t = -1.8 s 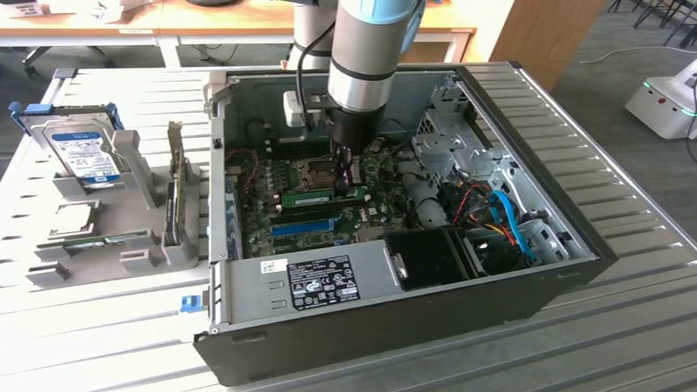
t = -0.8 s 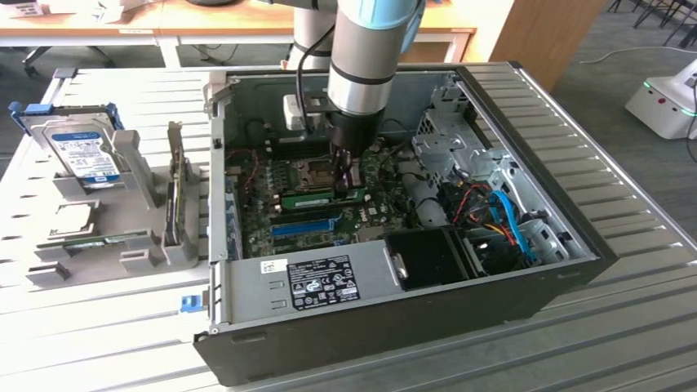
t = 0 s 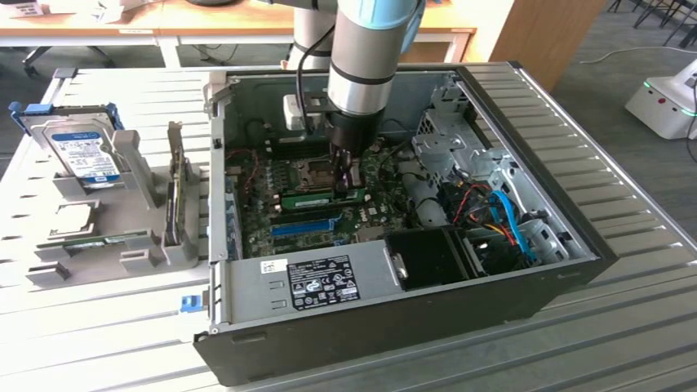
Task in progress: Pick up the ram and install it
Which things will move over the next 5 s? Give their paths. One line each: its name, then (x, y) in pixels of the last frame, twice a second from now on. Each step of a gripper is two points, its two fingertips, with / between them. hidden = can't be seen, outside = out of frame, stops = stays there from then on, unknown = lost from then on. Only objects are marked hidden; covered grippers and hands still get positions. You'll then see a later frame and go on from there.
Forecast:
black robot gripper: (341, 198)/(340, 194) (341, 196)/(340, 191) (342, 194)/(341, 189) (342, 192)/(341, 186) (343, 189)/(342, 184) (344, 183)/(343, 177) (345, 173)/(344, 167) (347, 164)/(346, 158) (348, 156)/(347, 151) (349, 149)/(348, 143) (350, 143)/(349, 138)

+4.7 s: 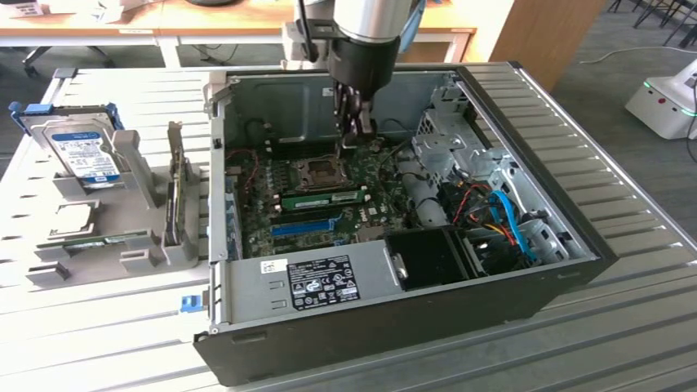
black robot gripper: (350, 146)/(348, 140) (350, 141)/(349, 136) (351, 136)/(350, 131) (352, 131)/(351, 126) (353, 126)/(352, 121) stops

